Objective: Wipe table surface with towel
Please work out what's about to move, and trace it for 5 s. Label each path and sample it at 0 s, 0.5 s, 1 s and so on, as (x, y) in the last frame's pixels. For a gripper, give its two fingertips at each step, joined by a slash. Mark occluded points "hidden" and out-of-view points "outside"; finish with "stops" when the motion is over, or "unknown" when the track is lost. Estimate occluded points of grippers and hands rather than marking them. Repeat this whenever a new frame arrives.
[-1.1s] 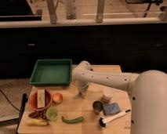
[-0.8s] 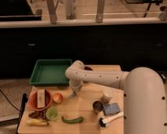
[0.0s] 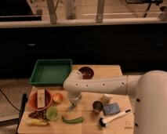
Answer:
small blue-gray towel: (71, 108) (79, 105) (80, 98) (75, 100) (69, 105) (74, 108) (81, 106) (78, 103) (75, 100) stops
robot's right gripper: (75, 107)/(74, 107) (83, 104)/(82, 103) (85, 97)/(84, 97) (76, 97)/(75, 97) (72, 104)/(71, 103) (79, 108)/(78, 107) (85, 105)/(84, 104) (84, 99)/(83, 98) (79, 100)/(78, 100) stops

